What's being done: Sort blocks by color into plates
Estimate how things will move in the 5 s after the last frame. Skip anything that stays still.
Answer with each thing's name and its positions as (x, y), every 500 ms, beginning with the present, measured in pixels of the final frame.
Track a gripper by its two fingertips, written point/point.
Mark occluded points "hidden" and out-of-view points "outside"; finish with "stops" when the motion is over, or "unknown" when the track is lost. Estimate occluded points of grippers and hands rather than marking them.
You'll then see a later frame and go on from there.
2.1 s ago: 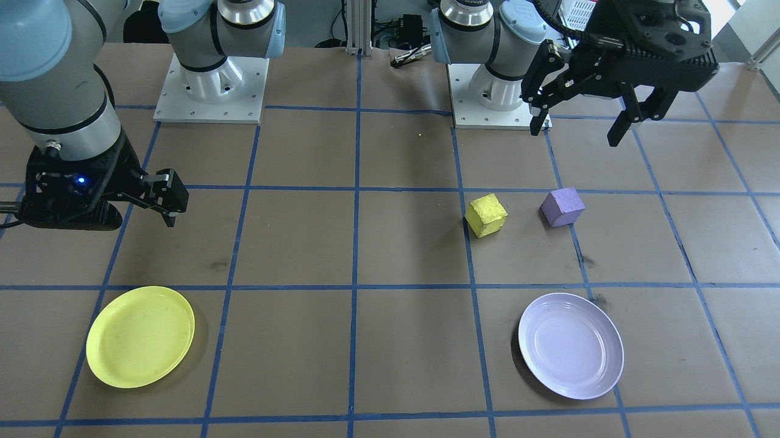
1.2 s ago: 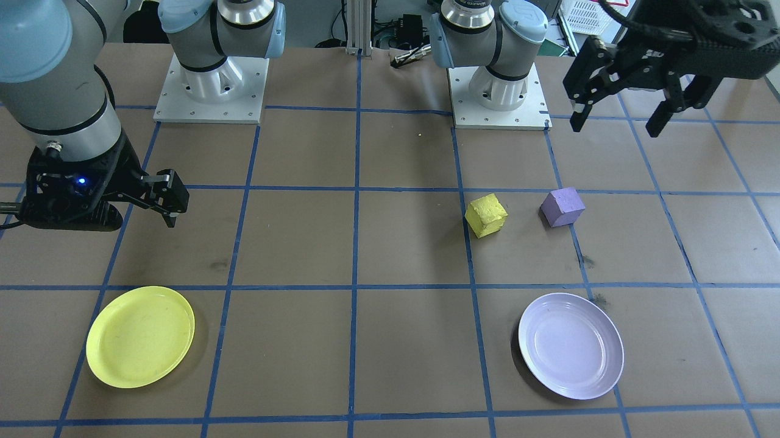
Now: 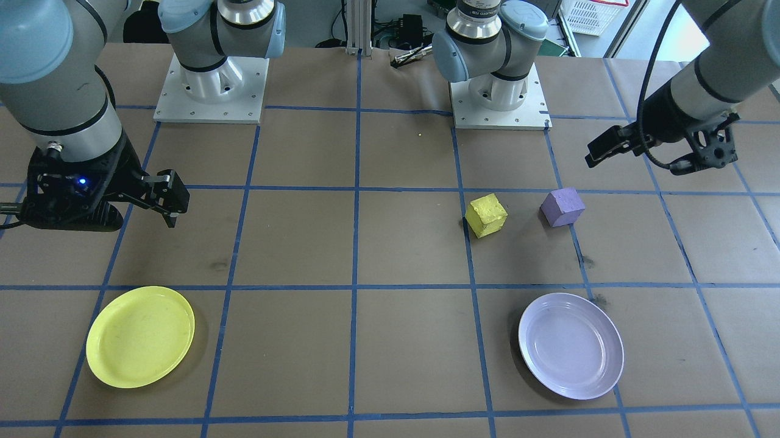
purple block: (562, 207) (562, 207) (562, 207) (562, 207) (562, 207) (562, 207) (562, 207) (563, 207) (578, 234) (595, 268) (613, 301)
robot's left gripper: (636, 151)/(592, 162) (624, 180)/(585, 195) (595, 191)/(559, 204) (588, 198)/(554, 209) (592, 199)/(558, 209) (589, 200)/(556, 210) (570, 205)/(564, 207) (570, 206)/(570, 206) (588, 198)/(588, 198) (626, 241)/(626, 241) (625, 295)/(625, 295)
robot's right gripper: (170, 222)/(103, 219) (171, 222)/(103, 220) (171, 222)/(103, 219) (173, 222)/(107, 219) (174, 221)/(107, 218) (186, 221)/(121, 220) (186, 222)/(122, 222) (185, 222)/(121, 221) (182, 215)/(116, 213) (173, 175)/(102, 173) (181, 183)/(113, 182)

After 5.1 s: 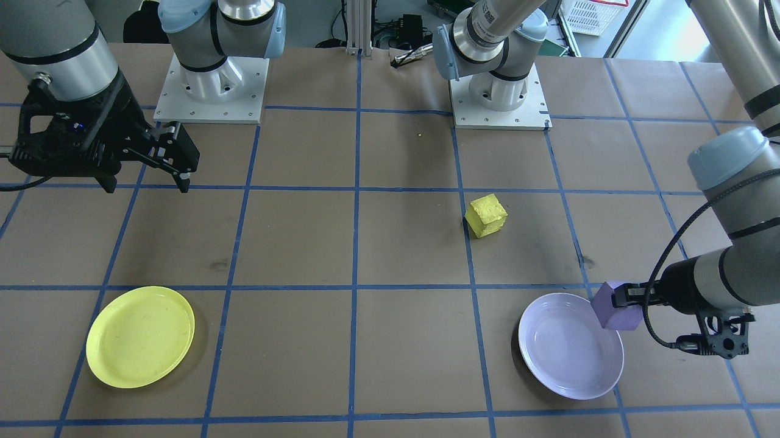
purple block: (615, 305) (601, 330) (585, 350) (578, 361) stops
robot's left gripper: (626, 300)/(626, 300) (628, 323)/(596, 322) (634, 332)/(584, 330) (641, 327)/(591, 326) (618, 275)/(571, 281) (569, 208)/(529, 224) (528, 190)/(494, 209) (517, 205)/(483, 222) (509, 205)/(477, 219) (510, 204)/(478, 217) (516, 204)/(484, 217)
robot's right gripper: (183, 186)/(114, 186) (183, 196)/(115, 196) (185, 199)/(118, 199) (185, 203)/(119, 202) (186, 204)/(121, 203) (186, 202)/(121, 201) (188, 206)/(123, 206) (190, 210)/(126, 211) stops

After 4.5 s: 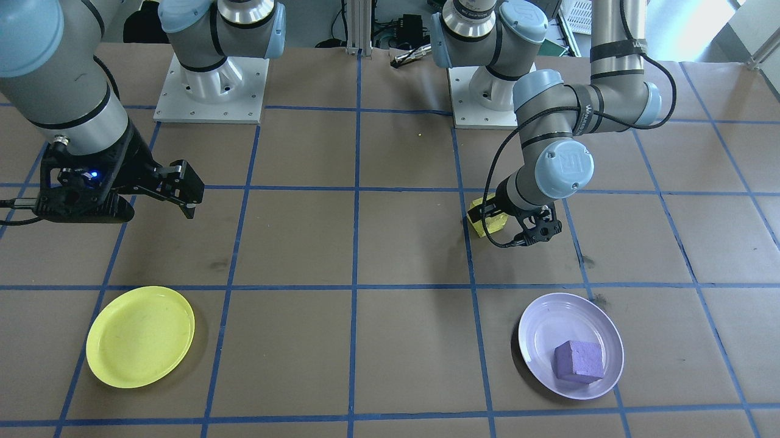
yellow block: (487, 215) (493, 215) (496, 214) (490, 212) (485, 211) (447, 208) (395, 215) (353, 232) (322, 250) (312, 258) (312, 258)
robot's left gripper: (510, 204)/(478, 217) (515, 204)/(483, 217) (517, 207)/(493, 217) (501, 211)/(501, 211) (496, 208)/(496, 208) (454, 205)/(454, 205) (383, 203)/(383, 203) (352, 223)/(335, 224) (341, 240)/(297, 244) (331, 252)/(287, 255) (351, 245)/(302, 246)
robot's right gripper: (189, 213)/(125, 213) (189, 216)/(126, 215) (188, 216)/(124, 215) (170, 218)/(104, 215) (172, 217)/(106, 214) (185, 222)/(120, 221) (181, 226)/(116, 225) (159, 234)/(94, 234) (156, 235)/(91, 235) stops

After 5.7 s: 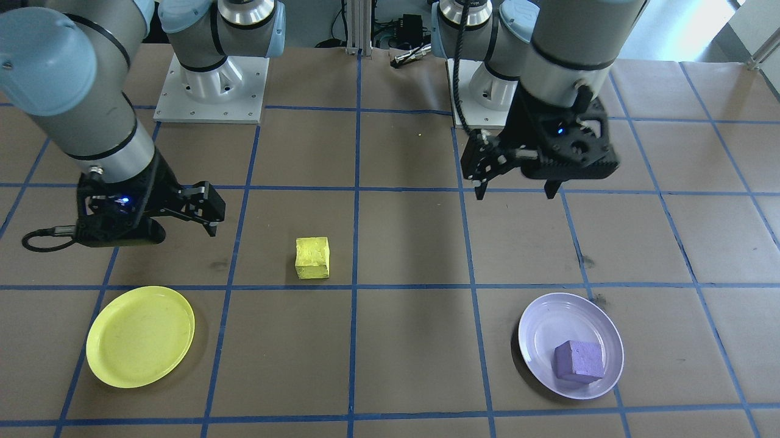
yellow block: (312, 258) (312, 258) (312, 258) (312, 258) (312, 258) (297, 269) (278, 282) (226, 303) (168, 325) (129, 342) (130, 350)
robot's left gripper: (544, 194)/(479, 196) (588, 146)/(516, 146) (572, 163)/(500, 158) (576, 170)/(504, 159) (566, 182)/(499, 171) (554, 181)/(490, 172) stops
robot's right gripper: (210, 232)/(149, 235) (300, 235)/(247, 240) (322, 250)/(275, 251) (332, 258)/(286, 259) (324, 262)/(301, 262) (312, 262)/(312, 262) (291, 277)/(291, 277) (181, 323)/(181, 323) (147, 338)/(124, 340) (158, 333)/(103, 341) (140, 321)/(80, 328)

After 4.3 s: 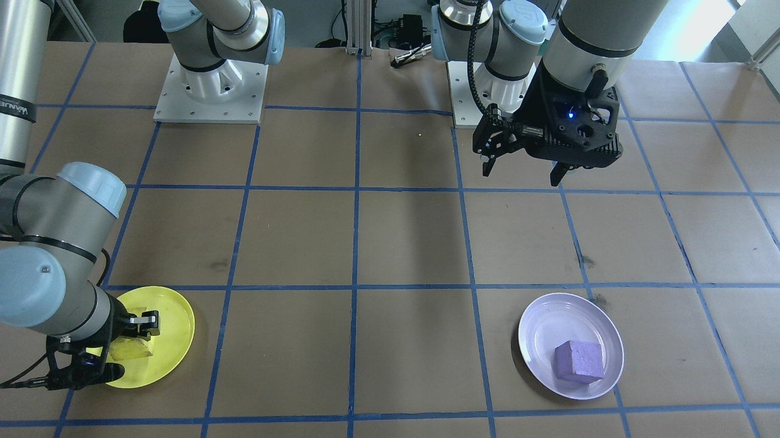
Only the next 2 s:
robot's right gripper: (158, 333)/(103, 340) (150, 330)/(92, 339) (126, 275)/(59, 276) (190, 211)/(124, 204) (239, 202)/(173, 200)

